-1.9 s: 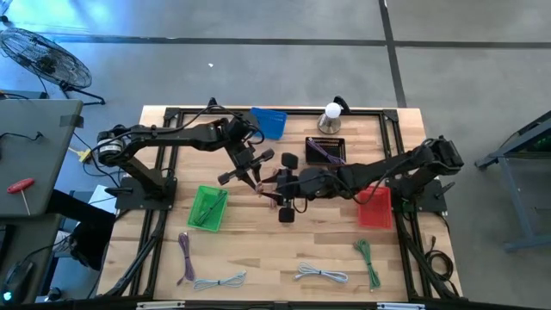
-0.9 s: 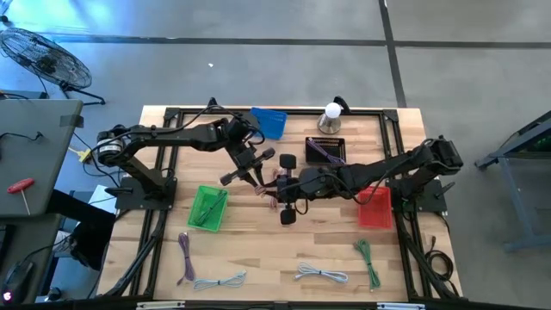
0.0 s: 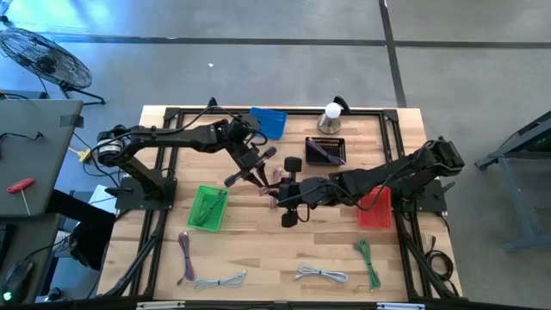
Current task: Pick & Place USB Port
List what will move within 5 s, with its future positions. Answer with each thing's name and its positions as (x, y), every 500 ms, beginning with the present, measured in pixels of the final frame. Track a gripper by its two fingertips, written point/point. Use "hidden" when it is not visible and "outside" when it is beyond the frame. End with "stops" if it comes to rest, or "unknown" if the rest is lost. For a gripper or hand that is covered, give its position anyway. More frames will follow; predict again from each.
pink coiled USB cable: (269, 190) (270, 193) (311, 203) (351, 202) (371, 205) (375, 210) stops
robot's left gripper: (269, 186)/(268, 188) (278, 183)/(271, 190) (280, 181)/(273, 191) (283, 176)/(278, 187) (282, 183)/(278, 196) (271, 192)/(267, 207) (271, 190)/(267, 205) (269, 191)/(265, 206) (266, 192)/(262, 207) stops
robot's right gripper: (264, 194)/(264, 192) (265, 196)/(265, 194) (299, 205)/(299, 204) (342, 202)/(342, 200) (366, 200)/(367, 199) (376, 196)/(377, 196) (373, 204)/(376, 202) (362, 202)/(368, 198) (330, 252)/(328, 242) (324, 272)/(321, 263) (330, 282)/(328, 273)

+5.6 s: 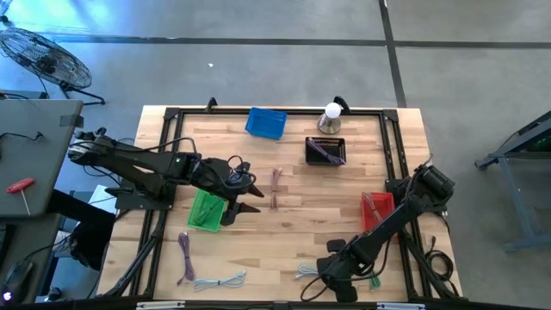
light blue coiled USB cable: (321, 274) (321, 274) (322, 275) (322, 253) (301, 255) (293, 258) (283, 250) (277, 247) (277, 246) (277, 244) (281, 231)
robot's left gripper: (264, 197)/(260, 211) (264, 198)/(260, 211) (264, 198)/(260, 211) (263, 197)/(259, 211) (269, 201)/(263, 215) (286, 222)/(276, 236) (286, 235)/(276, 248) (286, 236)/(276, 249) (286, 236)/(277, 248) (282, 241)/(281, 243) (285, 234)/(285, 235)
robot's right gripper: (335, 283)/(333, 275) (336, 277)/(335, 270) (335, 271)/(335, 271) (333, 254)/(333, 254) (311, 253)/(311, 253) (300, 247)/(300, 247) (293, 239)/(293, 239) (287, 238)/(287, 238) (287, 237)/(287, 237) (286, 234)/(286, 234) (288, 240)/(287, 235)

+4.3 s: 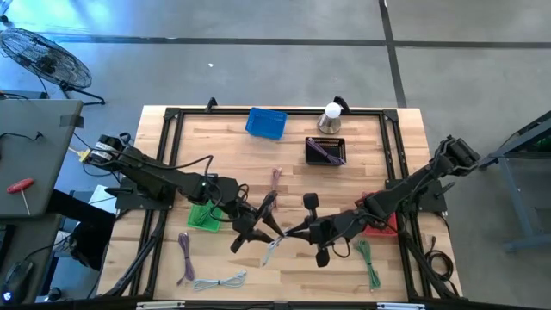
light blue coiled USB cable: (276, 245) (279, 241) (284, 215) (274, 162) (265, 116) (263, 115) (263, 120) (268, 128) stops
robot's left gripper: (284, 238)/(279, 246) (283, 239)/(283, 239) (284, 208)/(284, 209) (262, 142)/(262, 143) (264, 116)/(264, 116) (265, 113)/(265, 113) (264, 118)/(264, 120) (262, 118)/(263, 121) (259, 141)/(259, 145) (259, 167)/(259, 172) (236, 204)/(237, 216)
robot's right gripper: (286, 235)/(286, 235) (287, 235)/(287, 234) (291, 248)/(289, 241) (299, 263)/(295, 255) (296, 255)/(293, 248) (294, 254)/(290, 247) (290, 248)/(287, 241) (290, 249)/(287, 242) (292, 249)/(289, 242) (294, 254)/(291, 247) (297, 256)/(293, 249)

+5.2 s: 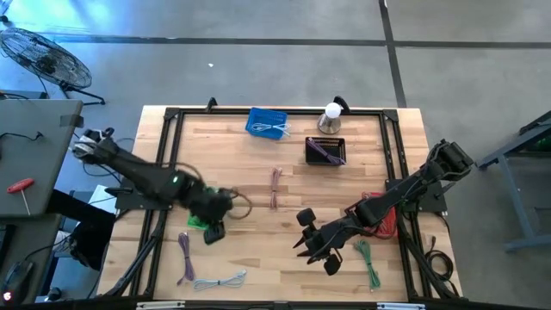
purple coiled USB cable: (186, 257) (186, 257) (186, 257) (186, 257) hidden hidden (190, 257) (203, 250) (228, 249) (254, 262) (272, 265)
robot's left gripper: (222, 220)/(225, 232) (194, 248)/(205, 254) (177, 253)/(189, 258) (179, 257)/(192, 262) (181, 260)/(194, 265) (183, 260)/(196, 265) (188, 259)/(189, 259) (203, 253)/(203, 254) (225, 253)/(225, 254) (251, 257)/(251, 257) (268, 265)/(268, 265)
robot's right gripper: (297, 256)/(294, 249) (297, 256)/(294, 249) (297, 256)/(294, 249) (297, 256)/(293, 249) (298, 257)/(294, 251) (298, 257)/(294, 251) (298, 257)/(294, 251) (296, 266)/(291, 260) (287, 258)/(284, 251) (283, 259)/(279, 251) (282, 257)/(277, 243)

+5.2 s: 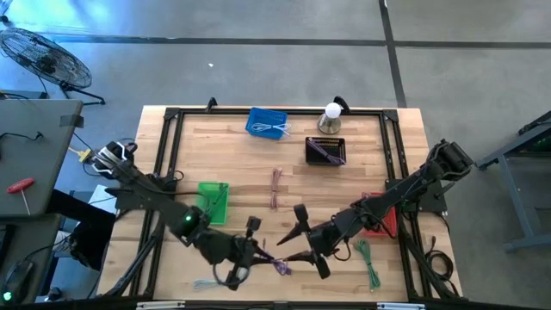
purple coiled USB cable: (277, 263) (286, 258) (288, 252) (302, 211) (322, 148) (326, 146) stops
robot's left gripper: (273, 260)/(273, 261) (283, 252)/(283, 253) (283, 250)/(281, 254) (272, 236)/(269, 248) (269, 234)/(266, 246) (266, 227)/(265, 240) (264, 227)/(264, 239) (264, 227)/(263, 239) stops
robot's right gripper: (283, 260)/(278, 246) (284, 263)/(279, 249) (283, 257)/(282, 255) (299, 212)/(299, 211) (317, 148)/(318, 147) (320, 148)/(320, 147) (322, 153)/(323, 152) (323, 152)/(327, 144) (328, 189)/(329, 182) (353, 242)/(356, 234) (369, 275)/(376, 269)

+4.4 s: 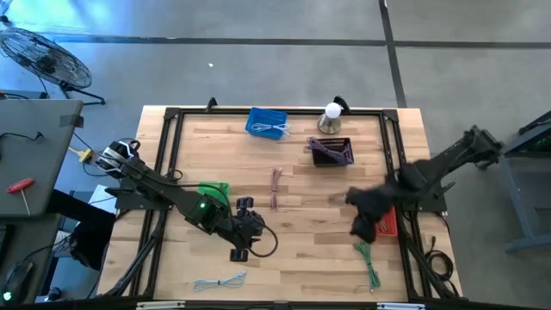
green coiled USB cable: (368, 263) (368, 263) (368, 263) (368, 263) (368, 263) hidden (320, 274) (312, 277) (297, 278) (288, 273) (284, 268)
robot's left gripper: (261, 227)/(260, 239) (262, 225)/(260, 237) (264, 217)/(263, 229) (265, 215)/(264, 227) (264, 219)/(263, 231) (271, 210)/(271, 223) (283, 218)/(282, 231) (289, 248)/(283, 262) (287, 254)/(280, 266) (289, 256)/(281, 268) (281, 267)/(276, 274)
robot's right gripper: (349, 232)/(351, 225) (369, 271)/(376, 264) (369, 277)/(377, 271) (372, 267)/(377, 262) (374, 264)/(374, 264) (340, 266)/(341, 266) (327, 272)/(327, 272) (316, 274)/(316, 274) (294, 271)/(294, 270) (288, 268)/(288, 268) (286, 262)/(286, 262)

